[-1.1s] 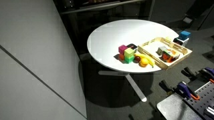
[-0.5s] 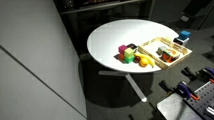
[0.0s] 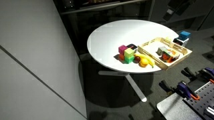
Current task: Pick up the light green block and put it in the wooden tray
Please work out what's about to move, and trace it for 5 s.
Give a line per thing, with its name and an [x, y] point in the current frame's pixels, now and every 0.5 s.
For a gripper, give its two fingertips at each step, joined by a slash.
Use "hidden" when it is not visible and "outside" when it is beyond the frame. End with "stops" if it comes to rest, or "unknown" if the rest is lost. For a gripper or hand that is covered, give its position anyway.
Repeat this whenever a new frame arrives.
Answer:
black robot gripper: [166, 20]/[178, 14] [152, 16]/[165, 14] [143, 22]/[156, 20] [140, 28]/[152, 25] [139, 32]/[151, 28] [139, 36]/[149, 31] [138, 40]/[148, 35] [135, 45]/[144, 40] [130, 48]/[139, 42] [127, 49]/[137, 44] [126, 51]/[136, 47]

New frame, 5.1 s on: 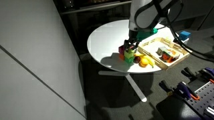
light green block: [129, 53] [129, 53] [129, 53] [129, 53] [129, 53] [130, 50] [131, 48] [139, 43] [152, 40] [155, 42] [152, 46]
magenta block: [123, 50] [123, 50] [123, 50] [123, 50] [122, 50] [120, 51] [118, 51] stops
black robot gripper: [126, 51]/[136, 47] [127, 52]/[136, 47] [127, 52]/[136, 48] [127, 52]/[135, 48] [126, 52]/[134, 48] [127, 49]/[135, 46] [128, 47]/[135, 43] [135, 43]/[142, 39] [149, 40]/[156, 35] [152, 39]/[162, 35] [150, 39]/[163, 35]

